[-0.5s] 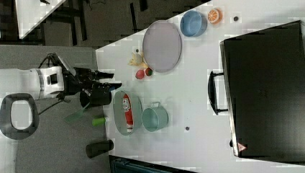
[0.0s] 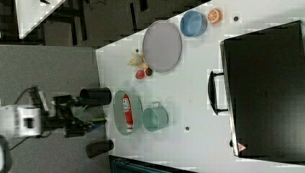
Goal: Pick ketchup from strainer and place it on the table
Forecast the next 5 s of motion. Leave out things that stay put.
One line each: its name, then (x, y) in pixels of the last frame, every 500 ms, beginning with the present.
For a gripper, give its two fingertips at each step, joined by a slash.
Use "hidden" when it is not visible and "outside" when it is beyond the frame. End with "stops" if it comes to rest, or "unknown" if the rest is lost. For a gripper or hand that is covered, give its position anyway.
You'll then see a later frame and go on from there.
red ketchup bottle: (129, 111) (129, 111) (129, 111) (129, 111) (129, 111) (129, 111) (129, 111) (121, 109) (108, 105) (95, 102) (109, 88)
black robot gripper: (97, 102)/(105, 122) (91, 107)/(99, 121) (85, 112)/(93, 120) (93, 119)/(101, 121) (104, 121)/(112, 120) (114, 117)/(120, 117) (123, 114)/(129, 114) (120, 111)/(125, 111) (108, 108)/(114, 108) (97, 105)/(103, 105) (112, 92)/(118, 93)

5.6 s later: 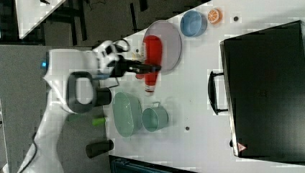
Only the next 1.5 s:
red ketchup bottle: (152, 62) (168, 79) (179, 90) (182, 92)
black robot gripper: (154, 68)/(161, 68) (169, 84)/(176, 85) (178, 93)/(185, 94) (177, 91)/(184, 92)

